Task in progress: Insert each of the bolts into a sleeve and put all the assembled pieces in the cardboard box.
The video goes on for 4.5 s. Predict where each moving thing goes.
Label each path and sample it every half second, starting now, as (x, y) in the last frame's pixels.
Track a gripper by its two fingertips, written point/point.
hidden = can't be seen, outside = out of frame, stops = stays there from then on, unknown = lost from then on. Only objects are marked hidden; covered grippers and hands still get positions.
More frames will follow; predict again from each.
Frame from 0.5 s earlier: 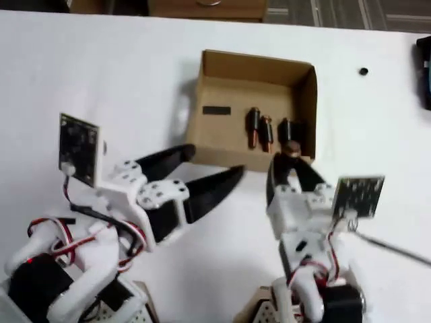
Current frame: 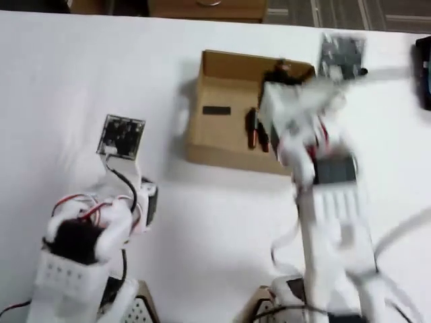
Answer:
copper bolt with black sleeve: (281, 70) (269, 87) (257, 105) (244, 122) stops
copper bolt with black sleeve: (267, 133) (270, 134) (273, 135) stops
left gripper: (140, 190)/(152, 188) (139, 199)/(151, 197) (138, 208)/(150, 206) (137, 217)/(148, 215) (134, 207)/(146, 204) (129, 200)/(140, 197) (120, 197)/(130, 195) (115, 199)/(124, 198) (123, 214)/(131, 213) (123, 214)/(131, 213)
right gripper: (272, 72)/(289, 73) (262, 88)/(280, 89) (251, 105)/(270, 105) (240, 121)/(261, 121) (262, 66)/(289, 71) (276, 60)/(304, 67) (277, 129)/(297, 134) (277, 187)/(290, 190) (272, 206)/(283, 208) (271, 223)/(280, 223)

